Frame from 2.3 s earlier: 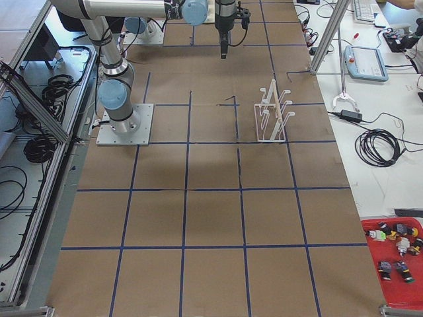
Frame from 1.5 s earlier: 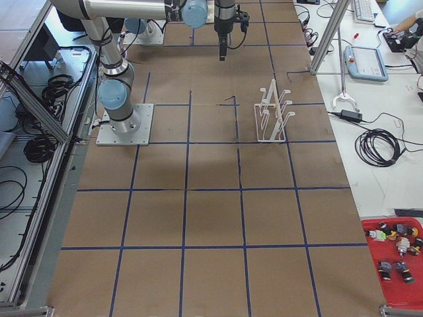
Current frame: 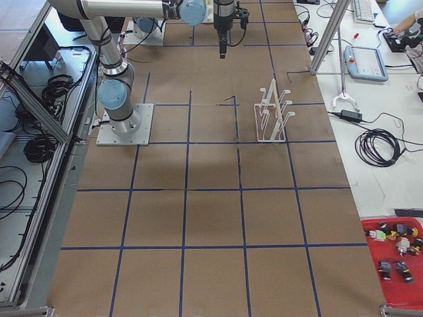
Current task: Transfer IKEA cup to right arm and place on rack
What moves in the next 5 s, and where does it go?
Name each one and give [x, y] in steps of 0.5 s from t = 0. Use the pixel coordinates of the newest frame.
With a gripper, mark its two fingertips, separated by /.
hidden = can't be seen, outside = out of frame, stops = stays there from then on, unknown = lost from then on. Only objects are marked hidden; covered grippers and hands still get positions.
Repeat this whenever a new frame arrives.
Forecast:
robot's left gripper: outside outside [227, 1]/[227, 8] [226, 8]/[227, 15] [225, 11]/[225, 17] [224, 15]/[225, 16] [224, 10]/[224, 10] outside outside outside outside
robot's right gripper: [222, 45]/[222, 58] [229, 38]/[229, 54] [232, 20]/[229, 39] [238, 3]/[233, 24] [242, 1]/[238, 22] [231, 6]/[228, 26] [232, 7]/[229, 27] [234, 8]/[231, 28] [236, 6]/[233, 26] [238, 11]/[234, 30] [240, 14]/[235, 33]

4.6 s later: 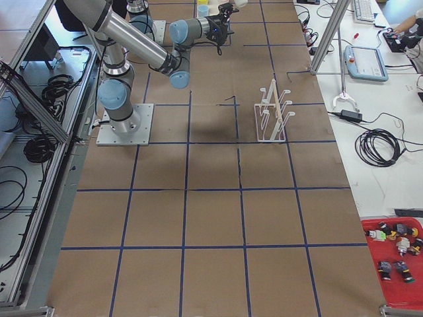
white cup: [241, 1] [242, 2] [237, 6] [231, 10] [227, 13] [227, 16] [227, 19] stops
robot's left gripper: outside outside [234, 6]/[234, 6] [227, 12]/[226, 12] [221, 17]/[220, 18] stops
robot's right gripper: [239, 12]/[234, 31] [241, 17]/[235, 35] [242, 21]/[234, 36] [243, 20]/[232, 34] [243, 18]/[232, 32] [242, 23]/[230, 36] [237, 20]/[224, 32] [232, 18]/[219, 31] [230, 17]/[216, 30] [234, 16]/[221, 28] [236, 17]/[222, 29]

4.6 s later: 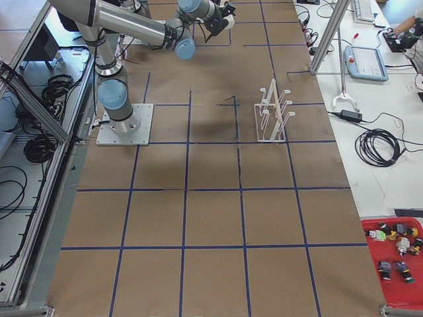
white cup: [227, 21] [228, 21] [228, 21] [229, 20] [231, 20] [233, 20] [248, 26] [265, 39] [282, 53] [299, 67] [297, 76]
robot's left gripper: [220, 17]/[219, 17] [220, 17]/[219, 17] [219, 17]/[219, 17] [220, 16]/[219, 16] [223, 16]/[217, 16] [231, 6]/[221, 6] outside outside outside outside outside
robot's right gripper: [235, 16]/[221, 29] [236, 17]/[222, 29] [235, 17]/[223, 28] [234, 18]/[225, 27] [234, 17]/[225, 26] [240, 16]/[230, 26] [254, 21]/[246, 31] [272, 32]/[265, 45] [290, 50]/[287, 63] [304, 60]/[307, 72] [302, 72]/[304, 83]

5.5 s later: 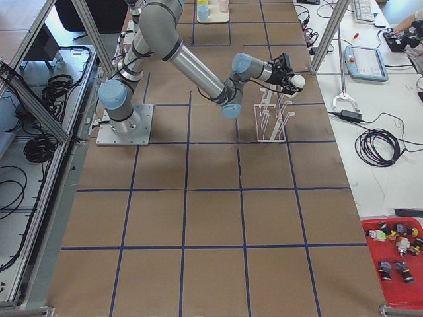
white cup: [295, 85] [292, 90] [289, 94] [287, 98] stops
light blue cup: [203, 13] [203, 13] [203, 13] [203, 13] [203, 13] [203, 13] hidden hidden hidden hidden [260, 1]
robot's left gripper: outside outside outside/[202, 7] [203, 7]/[203, 14] [203, 12]/[203, 18] [203, 14]/[203, 16] [207, 9]/[207, 9] outside outside outside outside
robot's right gripper: [300, 80]/[302, 91] [297, 83]/[299, 94] [294, 77]/[297, 92] [296, 72]/[299, 87] [298, 51]/[302, 67] [282, 29]/[284, 47] [260, 15]/[260, 36] [254, 11]/[249, 33] [254, 11]/[249, 31] [256, 13]/[249, 31] [257, 17]/[249, 34]

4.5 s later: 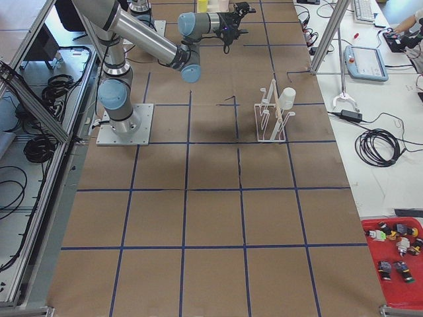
light blue cup: hidden [260, 1] [259, 5] [253, 12] [248, 17] [248, 18] stops
robot's left gripper: outside outside [252, 5]/[252, 5] [250, 14]/[250, 14] [241, 18]/[241, 18] stops
robot's right gripper: [256, 13]/[249, 31] [257, 17]/[249, 34] [254, 20]/[244, 35] [252, 21]/[241, 35] [252, 20]/[241, 33] [253, 17]/[242, 30] [254, 15]/[243, 29] stops

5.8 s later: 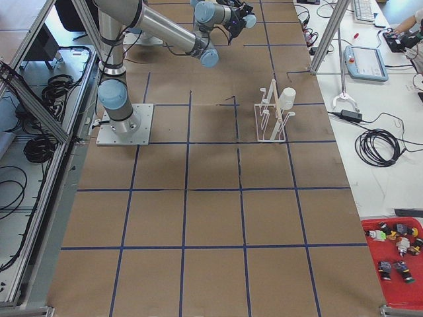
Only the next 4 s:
light blue cup: [249, 20] [259, 28] [270, 35] [280, 44] [290, 67] [300, 89] [301, 101] [299, 109] [290, 116]
robot's left gripper: [245, 15]/[236, 14] [248, 4]/[238, 2] [253, 1]/outside outside outside/[256, 3] outside/[238, 0] outside stops
robot's right gripper: [254, 15]/[246, 26] [256, 15]/[248, 26] [272, 22]/[265, 35] [286, 39]/[282, 54] [301, 59]/[300, 74] [307, 84]/[308, 98] [306, 97]/[307, 110] [303, 103]/[304, 116] [299, 102]/[300, 118]

